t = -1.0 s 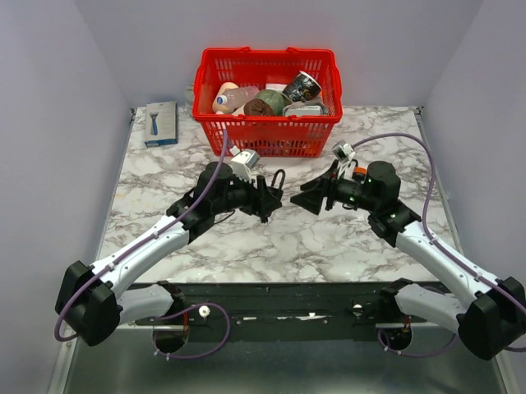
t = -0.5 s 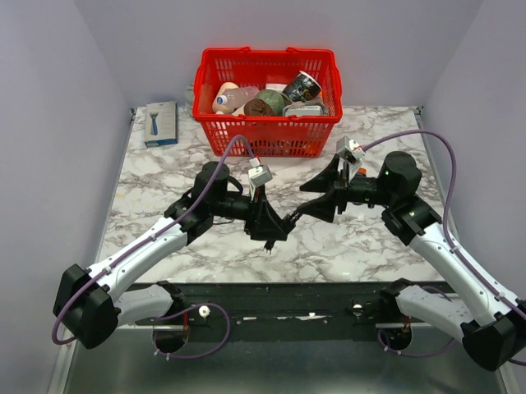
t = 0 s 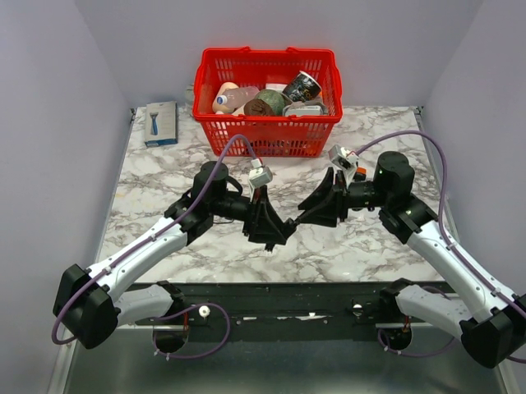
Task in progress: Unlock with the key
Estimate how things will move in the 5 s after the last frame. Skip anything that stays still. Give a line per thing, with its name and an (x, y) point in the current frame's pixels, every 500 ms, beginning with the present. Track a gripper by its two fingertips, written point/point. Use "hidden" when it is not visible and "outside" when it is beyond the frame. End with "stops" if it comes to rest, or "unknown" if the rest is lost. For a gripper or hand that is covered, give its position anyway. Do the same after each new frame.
robot's left gripper: (287, 228)/(287, 239) (286, 225)/(287, 237) (275, 217)/(286, 230) (265, 216)/(280, 225) (259, 225)/(276, 230) (264, 226)/(281, 230) (265, 228)/(283, 232) (262, 211)/(288, 218) (216, 176)/(243, 177) (216, 183)/(243, 186) (216, 184)/(243, 186)
robot's right gripper: (299, 220)/(298, 209) (298, 217)/(298, 217) (295, 209)/(295, 209) (292, 204)/(302, 200) (317, 200)/(337, 199) (323, 206)/(343, 204) (323, 212)/(343, 210) (322, 212)/(342, 212) (280, 225)/(302, 226) (264, 222)/(286, 224) (267, 227)/(283, 227)

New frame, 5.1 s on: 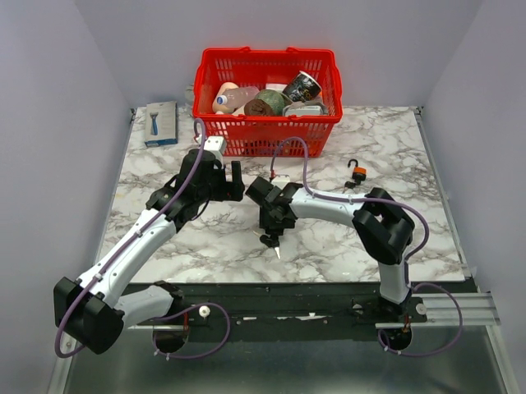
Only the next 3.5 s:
black padlock with keys: (276, 228) (312, 230) (332, 229) (348, 227) (356, 228) stops
robot's left gripper: (216, 184)/(243, 186) (215, 183)/(242, 186) (214, 185)/(241, 188) (214, 185)/(241, 188) (214, 185)/(241, 189) (214, 186)/(241, 189) (191, 177)/(219, 177) (175, 170)/(205, 169)
robot's right gripper: (268, 227)/(284, 227) (304, 232)/(320, 231) (327, 232)/(343, 230) (340, 228)/(356, 225) (351, 228)/(366, 224) (347, 224)/(372, 219) (352, 182)/(380, 181) (361, 170)/(389, 169)

